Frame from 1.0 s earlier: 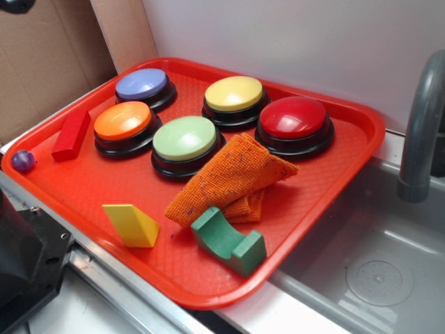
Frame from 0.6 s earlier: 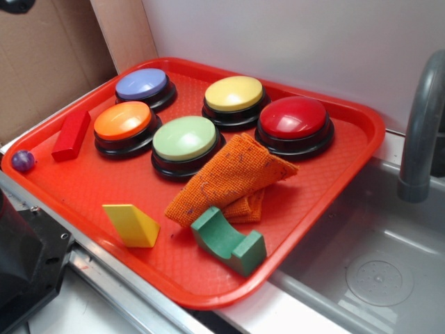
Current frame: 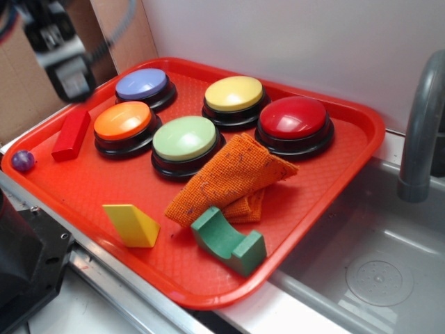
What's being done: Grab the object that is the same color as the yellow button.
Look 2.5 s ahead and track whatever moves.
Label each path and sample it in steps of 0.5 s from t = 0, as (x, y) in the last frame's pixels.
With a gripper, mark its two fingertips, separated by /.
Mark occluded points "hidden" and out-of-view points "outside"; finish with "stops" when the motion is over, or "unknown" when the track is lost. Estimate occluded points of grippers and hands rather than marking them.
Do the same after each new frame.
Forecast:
yellow wedge block: (132, 225) (132, 225) (132, 225) (132, 225) (131, 221) (122, 171)
robot's right gripper: (77, 67)/(92, 94) (130, 134)/(127, 173) (136, 185)/(127, 230) (135, 204)/(131, 241) (131, 215)/(130, 233) (117, 164)/(122, 177)

